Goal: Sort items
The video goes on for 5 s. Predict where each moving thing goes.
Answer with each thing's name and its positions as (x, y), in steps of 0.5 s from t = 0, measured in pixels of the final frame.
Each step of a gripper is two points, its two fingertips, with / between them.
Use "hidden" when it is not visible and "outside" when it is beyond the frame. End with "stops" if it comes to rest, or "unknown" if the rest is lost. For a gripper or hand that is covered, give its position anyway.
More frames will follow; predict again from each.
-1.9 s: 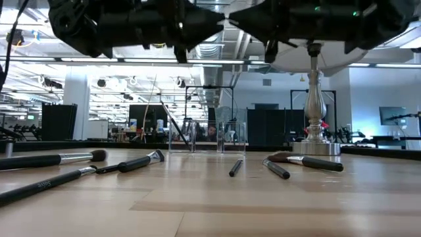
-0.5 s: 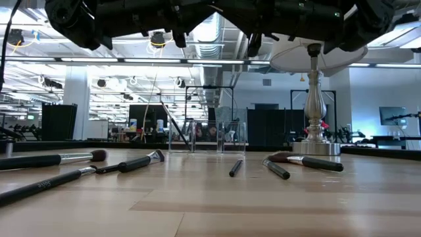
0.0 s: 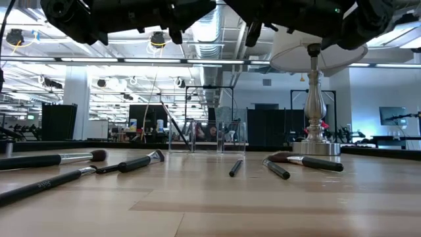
robot's left gripper: (215, 3)/outside outside outside outside outside outside outside outside outside outside outside

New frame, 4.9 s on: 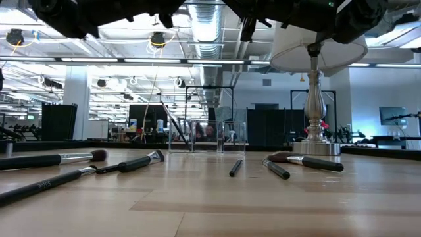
thin black makeup brush: (237, 6) (237, 5) (237, 5) (237, 5) (237, 5) (237, 6) (233, 13) (217, 50) (198, 91) (197, 118) (197, 123)
robot's left gripper: outside outside outside outside outside outside outside (208, 35)/(208, 35) (197, 76)/(197, 76) (193, 91)/(193, 91) (191, 90)/(194, 88)
robot's right gripper: outside outside outside outside outside outside outside (211, 33)/(216, 39) (210, 28)/(216, 35) (209, 35)/(215, 43) (219, 68)/(226, 80)

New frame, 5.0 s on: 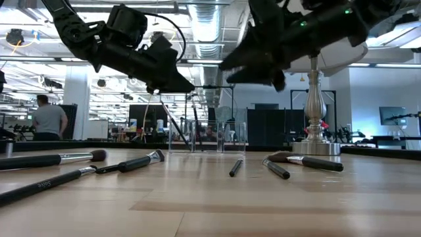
large fluffy powder brush: (305, 161) (305, 161) (294, 137) (283, 113) (272, 90) (231, 94) (224, 118) (223, 126) stops
robot's left gripper: (191, 90)/(194, 88) (192, 87)/(196, 84) (192, 86)/(196, 84) (192, 86)/(196, 84) (192, 86)/(196, 84) (192, 86)/(196, 84) (192, 86)/(196, 84) (192, 86)/(196, 84) (174, 59)/(178, 56) (134, 93)/(138, 87) (103, 142)/(106, 138)
robot's right gripper: (219, 68)/(226, 80) (286, 132)/(297, 140) (290, 152)/(301, 156) (294, 173)/(298, 172) (258, 87)/(261, 88) (217, 78)/(219, 78) (214, 109)/(216, 108) (210, 94)/(218, 94) (224, 39)/(235, 38) (257, 77)/(264, 83) (217, 74)/(224, 79)

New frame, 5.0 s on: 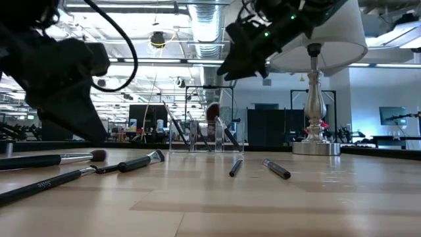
round blush brush with long silver ferrule: (50, 160) (50, 160) (52, 159) (80, 141) (142, 65) (180, 65) (194, 92) (194, 111) (188, 126) stops
robot's left gripper: (103, 142)/(106, 138) (87, 147)/(90, 146) (93, 164)/(97, 163) (118, 143)/(120, 143) (163, 59)/(165, 57) (196, 48)/(197, 47) (207, 74)/(208, 73) (209, 95)/(210, 94) (192, 55)/(194, 53) (163, 47)/(164, 45) (162, 55)/(163, 52)
robot's right gripper: (217, 74)/(224, 79) (211, 81)/(216, 86) (211, 82)/(215, 87) (210, 81)/(215, 86) (230, 73)/(233, 77) (258, 76)/(262, 78) (271, 97)/(275, 99) (261, 89)/(265, 92) (255, 86)/(259, 89) (252, 98)/(248, 105) (290, 159)/(260, 164)

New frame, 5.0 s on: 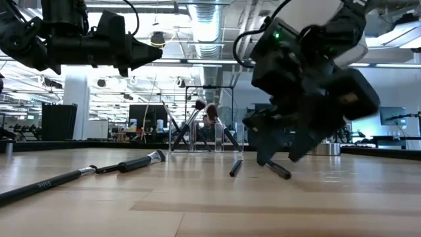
black eyeshadow brush with silver ferrule: (278, 169) (267, 168) (254, 166) (249, 165) (249, 165) (249, 164) (246, 155) (233, 135) (222, 132) (214, 124) (211, 120)
slim black brush with pale tip: (236, 167) (236, 167) (225, 166) (219, 165) (220, 165) (217, 164) (206, 161) stops
robot's left gripper: (162, 55)/(163, 52) (162, 55)/(163, 53) (162, 56)/(163, 53) (162, 56)/(163, 53) (162, 55)/(163, 52) (162, 53)/(162, 50) (178, 45)/(177, 40) (201, 118)/(200, 113) (214, 131)/(214, 122) (213, 133)/(214, 126) (214, 130)/(214, 129)
robot's right gripper: (290, 159)/(260, 164) (286, 186)/(262, 183) (268, 182)/(263, 182) (273, 187)/(258, 185) (275, 186)/(263, 183) (265, 187)/(263, 186) (256, 154)/(255, 154) (241, 136)/(241, 136) (228, 131)/(227, 131) (220, 124)/(220, 123) (215, 118)/(214, 117)

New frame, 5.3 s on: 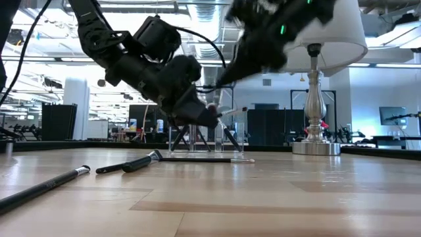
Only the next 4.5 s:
black eyeshadow brush with silver ferrule: (210, 117) (200, 52) (196, 22) (196, 19) (197, 18) (196, 18) (200, 29) (205, 66) (210, 108) (210, 121)
robot's left gripper: (216, 125)/(216, 124) (207, 27)/(207, 26) (208, 24)/(208, 23) (207, 19)/(207, 18) (207, 19)/(207, 18) (207, 18)/(207, 18) (208, 22)/(207, 18) (201, 46)/(204, 45) (195, 51)/(199, 51) (198, 48)/(201, 48)
robot's right gripper: (218, 86)/(217, 85) outside (216, 34)/(218, 35) (207, 8)/(207, 11) outside/(205, 3) outside/(205, 0) (204, 8)/(204, 9) (212, 52)/(212, 52) (213, 96)/(214, 96) (205, 116)/(209, 115)

